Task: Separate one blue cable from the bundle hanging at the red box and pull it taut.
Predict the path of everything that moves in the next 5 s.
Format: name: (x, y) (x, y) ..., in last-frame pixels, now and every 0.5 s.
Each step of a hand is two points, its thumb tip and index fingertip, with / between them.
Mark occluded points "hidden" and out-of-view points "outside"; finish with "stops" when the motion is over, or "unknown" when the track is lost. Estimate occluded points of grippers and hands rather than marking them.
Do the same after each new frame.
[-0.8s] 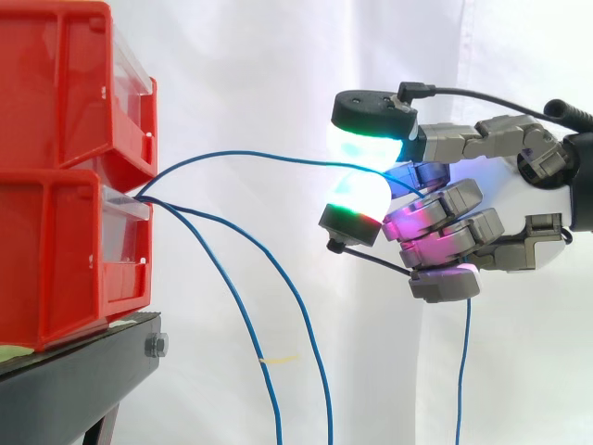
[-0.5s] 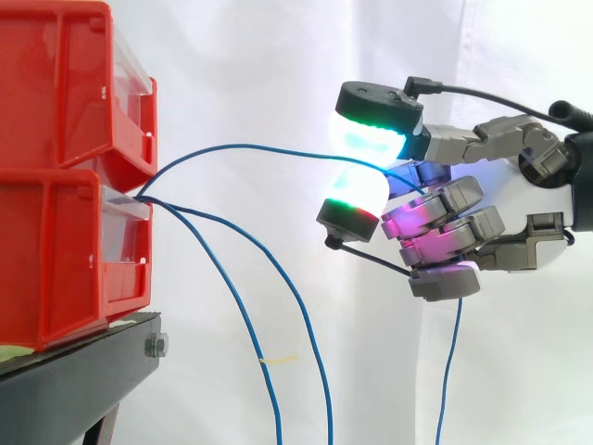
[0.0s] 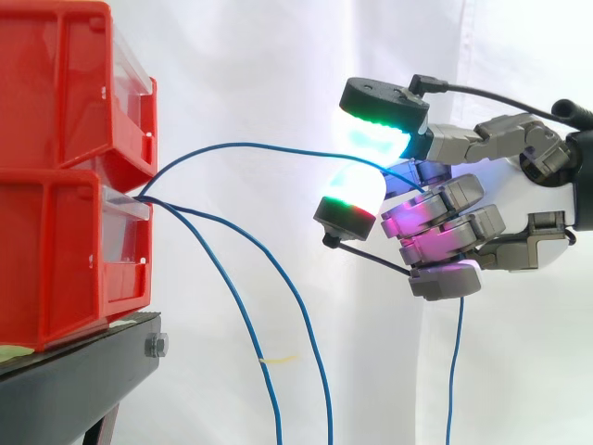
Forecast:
five-fingered robot hand: (342, 135)/(365, 165) (347, 125)/(365, 165) (347, 137)/(367, 166) (347, 145)/(370, 169) (347, 150)/(373, 172) stops

